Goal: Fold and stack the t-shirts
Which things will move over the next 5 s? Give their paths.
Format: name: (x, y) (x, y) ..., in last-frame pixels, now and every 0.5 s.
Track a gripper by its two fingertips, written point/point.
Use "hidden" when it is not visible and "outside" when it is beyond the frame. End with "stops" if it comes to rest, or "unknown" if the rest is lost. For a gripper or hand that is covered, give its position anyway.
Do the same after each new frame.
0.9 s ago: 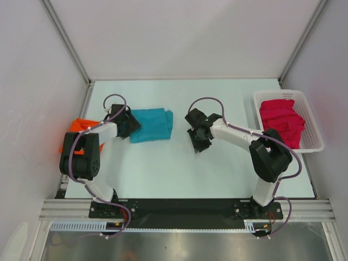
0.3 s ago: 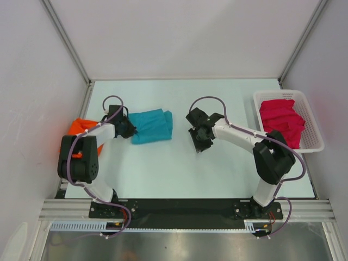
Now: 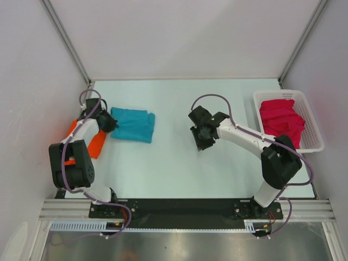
teal folded t-shirt: (132, 125) (103, 129) (85, 127) (84, 133) (84, 136) stops
robot's left gripper: (117, 126)/(117, 126) (88, 130)/(88, 130) (71, 127)/(71, 127) (65, 135)/(71, 126) (74, 133)/(81, 122) (103, 127)/(115, 115) (151, 100)/(163, 100) (210, 96)/(221, 100) (208, 101)/(223, 112) (197, 101)/(207, 104) (187, 98)/(199, 105)
robot's right gripper: (199, 150)/(201, 149) (197, 146)/(200, 146) (192, 145)/(195, 144) (191, 146)/(193, 145) (189, 147)/(192, 146) (195, 145)/(197, 144) (224, 117)/(240, 119) (225, 121)/(239, 123) (231, 125)/(241, 128) (234, 120)/(243, 124) (247, 122)/(255, 129)

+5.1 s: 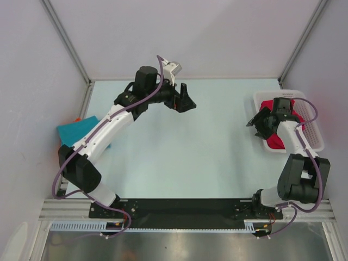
red t-shirt: (282, 122) (283, 122) (283, 122) (283, 122) (283, 121) (279, 113) (213, 117) (210, 118) (242, 118) (273, 117) (284, 113)
robot's left gripper: (183, 98)/(196, 105) (179, 101)/(192, 108) (167, 103)/(180, 109) (163, 105)/(176, 110) (160, 105)/(173, 110) (162, 104)/(175, 109) (162, 107)/(174, 111) (160, 107)/(172, 110) (160, 107)/(171, 110) (157, 108)/(169, 111) (157, 108)/(168, 110)
robot's right gripper: (248, 125)/(255, 133) (251, 124)/(257, 135) (265, 115)/(272, 126) (296, 121)/(302, 135) (279, 134)/(279, 134) (270, 81)/(270, 81) (210, 61)/(210, 61) (280, 50)/(280, 50) (327, 54)/(327, 54) (313, 59)/(313, 59) outside

